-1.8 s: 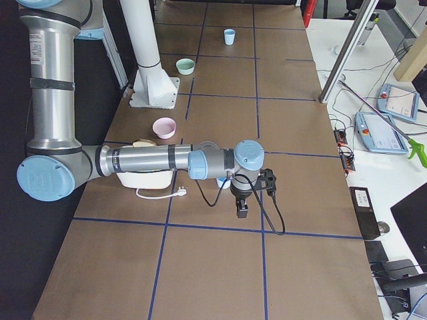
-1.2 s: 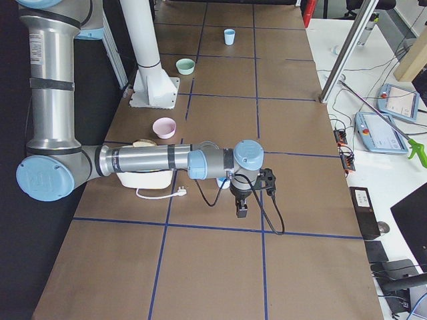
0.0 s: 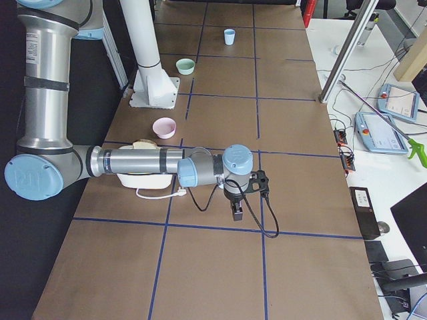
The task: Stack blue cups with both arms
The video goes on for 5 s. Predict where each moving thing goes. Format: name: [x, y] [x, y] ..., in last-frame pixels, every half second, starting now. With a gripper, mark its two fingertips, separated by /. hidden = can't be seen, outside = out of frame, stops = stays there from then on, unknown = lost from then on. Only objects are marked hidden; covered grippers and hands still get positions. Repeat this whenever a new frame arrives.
light blue cup: [230, 37] [230, 37] [230, 37] [230, 37] [232, 38] [237, 43] [242, 47] [251, 76] [251, 85] [248, 90] [248, 91]
robot's left gripper: outside/[238, 4] [241, 5]/[239, 10] [237, 20]/[237, 26] [230, 25]/[230, 30] [227, 28]/[227, 33] [227, 33]/[227, 34] [238, 41]/[239, 42] [248, 72]/[248, 72] [246, 85]/[246, 85] stops

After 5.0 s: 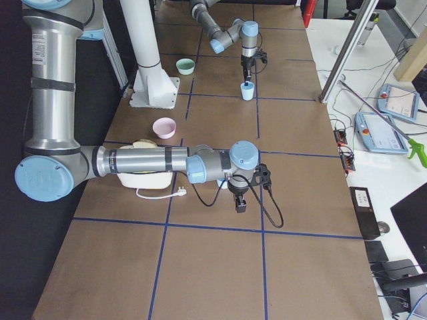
light blue cup: [223, 179] [223, 179] [223, 179] [223, 179] [223, 179] [223, 179] [223, 179] [230, 159] [241, 127] [252, 96] [253, 80]
robot's left gripper: [244, 86]/[245, 86] [246, 79]/[247, 83] [248, 50]/[249, 57] [249, 26]/[248, 33] [248, 11]/[245, 17] [247, 9]/[244, 15] [247, 9]/[244, 15] [245, 6]/[242, 12] outside/[238, 6] outside/[236, 5] [239, 0]/[235, 5]
robot's right gripper: [233, 187]/[238, 208] [234, 185]/[239, 206] [236, 179]/[239, 199] [234, 175]/[235, 195] [227, 173]/[227, 192] [221, 175]/[221, 194] [221, 179]/[221, 196] [226, 174]/[227, 176] [244, 139]/[244, 139] [253, 98]/[253, 98] [252, 81]/[252, 82]

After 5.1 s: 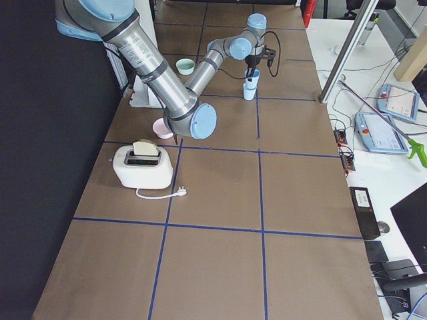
light blue cup: [252, 79] [252, 78] [251, 78] [251, 78] [251, 80] [250, 84] [250, 88] hidden hidden [250, 89] [250, 89]
robot's right gripper: [250, 81]/[250, 81] [245, 81]/[245, 81] [249, 80]/[249, 80] [249, 81]/[249, 81] [249, 82]/[249, 82] [251, 78]/[249, 85] [254, 83]/[251, 97] [247, 125]/[248, 142] [235, 175]/[240, 195] [227, 200]/[232, 222] [229, 203]/[235, 225]

